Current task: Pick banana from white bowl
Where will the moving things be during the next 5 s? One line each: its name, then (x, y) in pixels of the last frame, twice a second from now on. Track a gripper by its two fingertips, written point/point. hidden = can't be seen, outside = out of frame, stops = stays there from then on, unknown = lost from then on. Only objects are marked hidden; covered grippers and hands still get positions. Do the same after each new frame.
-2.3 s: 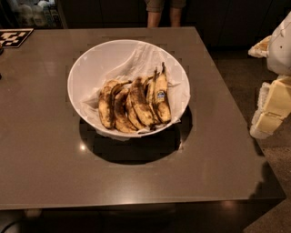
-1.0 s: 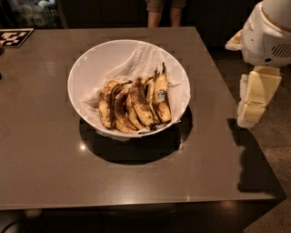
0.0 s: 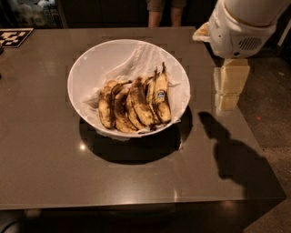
robot gripper: (193, 38)/(222, 114) (170, 35)/(206, 108) (155, 32)/(195, 104) (143, 32)/(187, 100) (132, 38)/(178, 99) (129, 50)/(165, 96) (129, 60)/(158, 95) (130, 67)/(155, 94) (130, 74)/(152, 96) (130, 79)/(150, 98) (130, 81)/(149, 99)

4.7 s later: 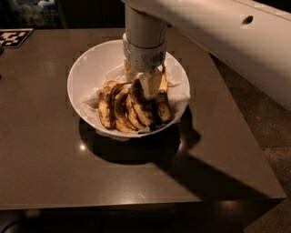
overripe banana with blue sticker: (141, 101) (141, 101) (140, 102) (138, 103) (138, 103) (136, 101) (131, 95) (123, 98) (120, 99) stops
robot gripper: (130, 81)/(150, 99) (129, 82)/(149, 100) (129, 83)/(148, 100) (128, 84)/(147, 100) (129, 85)/(146, 100) (129, 81)/(145, 96) (130, 71)/(143, 85) (136, 71)/(143, 78) (138, 70)/(143, 75) stops

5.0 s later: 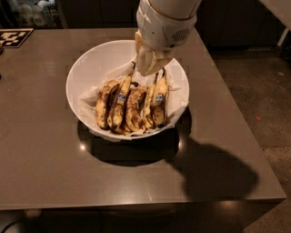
robot gripper: (139, 70)/(143, 75) (129, 51)/(159, 91) (121, 31)/(172, 101) (116, 38)/(165, 96) (110, 44)/(159, 91) (109, 52)/(153, 88) (115, 62)/(150, 88) (116, 65)/(146, 87) (113, 68)/(143, 87) (113, 71)/(142, 87) (118, 73)/(146, 89)

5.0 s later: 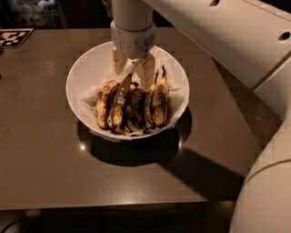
overripe banana with blue sticker: (120, 99) (120, 99) (120, 99) (120, 99) (120, 100) (119, 100) (119, 100) (121, 100) (125, 98) (128, 96) (137, 94)
robot gripper: (118, 73)/(146, 89) (122, 76)/(143, 88) (120, 77)/(139, 86) (119, 79)/(134, 86) (120, 81)/(133, 89) (122, 83)/(134, 90) (122, 83)/(134, 90) (128, 76)/(139, 85) (136, 66)/(147, 79) (142, 63)/(152, 77) (150, 60)/(160, 76)

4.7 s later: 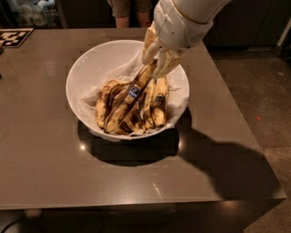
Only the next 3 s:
overripe banana with blue sticker: (130, 96) (140, 93) (146, 89) (149, 87) (151, 87) (150, 92) (154, 97)
robot gripper: (145, 62)/(155, 77) (152, 59)/(162, 76) (157, 53)/(167, 73) (160, 49)/(169, 72) (164, 50)/(172, 74) (165, 55)/(172, 81) (170, 59)/(176, 87)

